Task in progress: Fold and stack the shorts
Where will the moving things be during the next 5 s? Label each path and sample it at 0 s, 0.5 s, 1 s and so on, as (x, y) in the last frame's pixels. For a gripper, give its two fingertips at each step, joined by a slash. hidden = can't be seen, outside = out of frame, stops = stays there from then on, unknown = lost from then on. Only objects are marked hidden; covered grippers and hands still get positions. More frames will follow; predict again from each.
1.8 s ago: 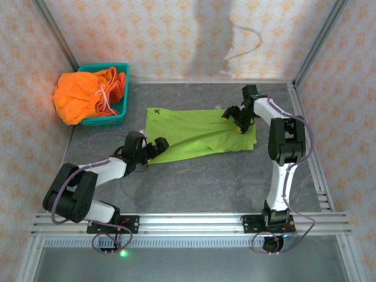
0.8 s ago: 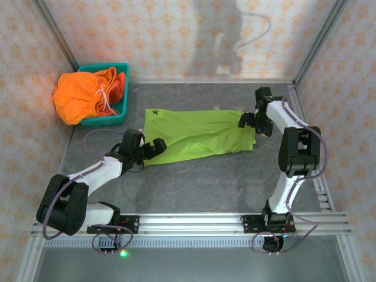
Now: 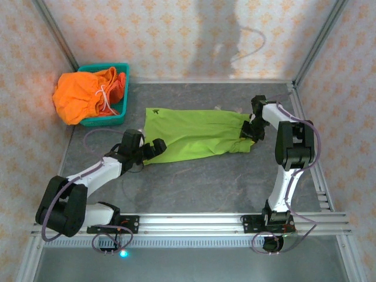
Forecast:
lime green shorts: (194, 133) (196, 134) (201, 136) (204, 136) (203, 136) (203, 136) (205, 137) (221, 139) (239, 136) (229, 143) (225, 146)
robot's left gripper: (148, 154)/(164, 146) (146, 147)/(161, 139) (144, 145)/(159, 137) (145, 144)/(160, 135) (146, 144)/(161, 135) (146, 145)/(161, 136) (147, 141)/(162, 133) (151, 141)/(166, 134) (150, 144)/(166, 136) (150, 144)/(166, 136) (152, 142)/(167, 134)
robot's right gripper: (243, 140)/(248, 142) (248, 139)/(249, 140) (254, 124)/(256, 124) (245, 138)/(259, 139) (255, 128)/(272, 139) (253, 131)/(264, 138) (259, 133)/(259, 134) (269, 114)/(270, 114) (274, 95)/(275, 95) (233, 108)/(237, 106) (187, 131)/(208, 134)

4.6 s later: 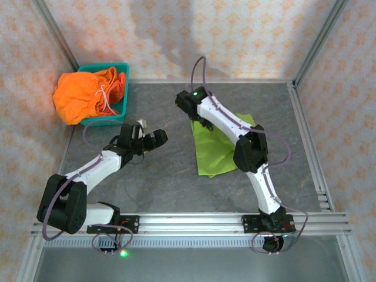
lime green shorts: (225, 145) (225, 146) (224, 147) (225, 145) (225, 143) (224, 141) (214, 142) (212, 141) (212, 140) (213, 139) (215, 138)
robot's left gripper: (150, 144)/(166, 137) (160, 137)/(174, 130) (196, 142)/(210, 138) (203, 143)/(210, 141) (208, 143)/(209, 143) (219, 124)/(219, 124) (192, 140)/(193, 140) (183, 135)/(196, 135) (189, 158)/(199, 157) (195, 156)/(199, 155) (201, 146)/(201, 146)
robot's right gripper: (217, 121)/(227, 115) (199, 125)/(219, 129) (219, 141)/(239, 148) (225, 145)/(245, 152) (229, 144)/(249, 152) (241, 139)/(261, 149) (235, 147)/(254, 156) (231, 149)/(248, 159) stops

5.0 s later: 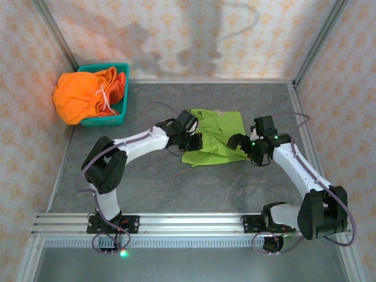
lime green shorts: (216, 138) (209, 140) (205, 139) (203, 139) (203, 139) (228, 138) (262, 139) (280, 140) (285, 140) (288, 139) (290, 138)
robot's left gripper: (201, 147)/(201, 147) (191, 141)/(191, 141) (180, 159)/(180, 159) (161, 137)/(180, 136) (133, 139)/(152, 133) (131, 140)/(151, 134) (131, 141)/(150, 135) (119, 139)/(140, 130) (93, 125)/(114, 111) (94, 124)/(113, 109) (86, 110)/(105, 98)
robot's right gripper: (230, 146)/(247, 156) (230, 146)/(248, 156) (226, 149)/(242, 159) (202, 137)/(217, 147) (164, 127)/(180, 137) (178, 140)/(195, 147) (230, 143)/(249, 148) (244, 147)/(263, 151) (241, 120)/(260, 127) (248, 124)/(263, 134) (248, 107)/(262, 120)

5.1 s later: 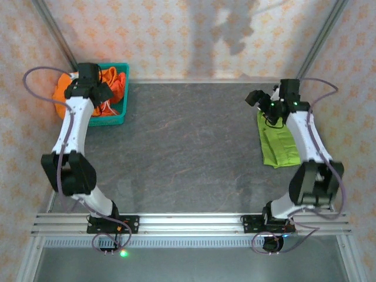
orange shorts with white drawstring: (83, 95) (83, 95) (82, 95) (83, 89) (109, 80) (161, 92) (155, 94) (159, 102) (178, 120) stops
robot's left gripper: (83, 105)/(103, 94) (88, 113)/(104, 109) (89, 112)/(90, 111) (66, 72)/(66, 71) (107, 32)/(107, 32) (156, 53)/(156, 53) (129, 61)/(129, 61) (176, 84)/(176, 84) (191, 123)/(212, 127) (161, 126)/(183, 124) (146, 132)/(167, 127)
robot's right gripper: (248, 101)/(263, 114) (258, 116)/(273, 129) (256, 121)/(271, 134) (255, 122)/(270, 134) (254, 122)/(268, 134) (239, 124)/(253, 134) (231, 126)/(245, 136) (232, 131)/(247, 141) (233, 142)/(246, 154) (220, 148)/(229, 161) (210, 146)/(218, 156)

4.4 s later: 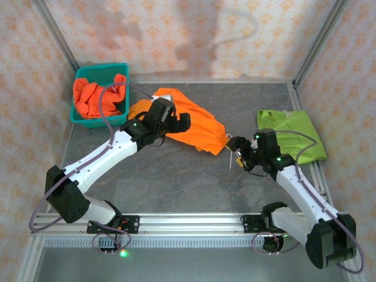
orange shorts with white drawstring: (178, 120) (178, 120) (178, 119) (181, 119) (188, 121) (196, 124) stops
robot's left gripper: (164, 120)/(186, 118) (148, 130)/(169, 125) (143, 134)/(164, 129) (137, 133)/(158, 127) (135, 141)/(153, 130) (139, 148)/(150, 135) (146, 138)/(153, 128) (151, 130)/(156, 124) (150, 121)/(150, 121) (144, 128)/(151, 121) (147, 133)/(154, 126)
robot's right gripper: (228, 145)/(237, 159) (212, 148)/(220, 159) (209, 145)/(217, 154) (216, 143)/(216, 143) (236, 124)/(236, 124) (237, 137)/(237, 137) (236, 141)/(236, 141) stops

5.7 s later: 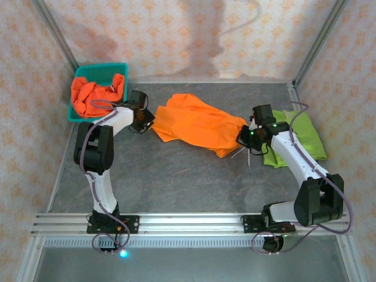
orange shorts with white drawstring: (198, 123) (201, 110) (191, 73) (187, 95) (193, 126) (191, 112) (179, 72) (188, 106) (193, 136) (192, 140) (192, 140)
robot's left gripper: (150, 125)/(150, 125) (132, 77)/(132, 77) (114, 28)/(114, 28) (99, 53)/(99, 53) (130, 133)/(130, 133) (134, 69)/(134, 69) (107, 21)/(107, 21) (134, 128)/(134, 128) (116, 155)/(126, 149) (128, 138)/(148, 130) (146, 135)/(163, 126)
robot's right gripper: (239, 141)/(239, 141) (246, 117)/(246, 117) (243, 58)/(243, 58) (249, 74)/(249, 74) (241, 145)/(241, 145) (223, 88)/(223, 88) (231, 36)/(231, 36) (233, 125)/(235, 125) (225, 170)/(235, 174) (207, 152)/(222, 158) (194, 175)/(211, 179)

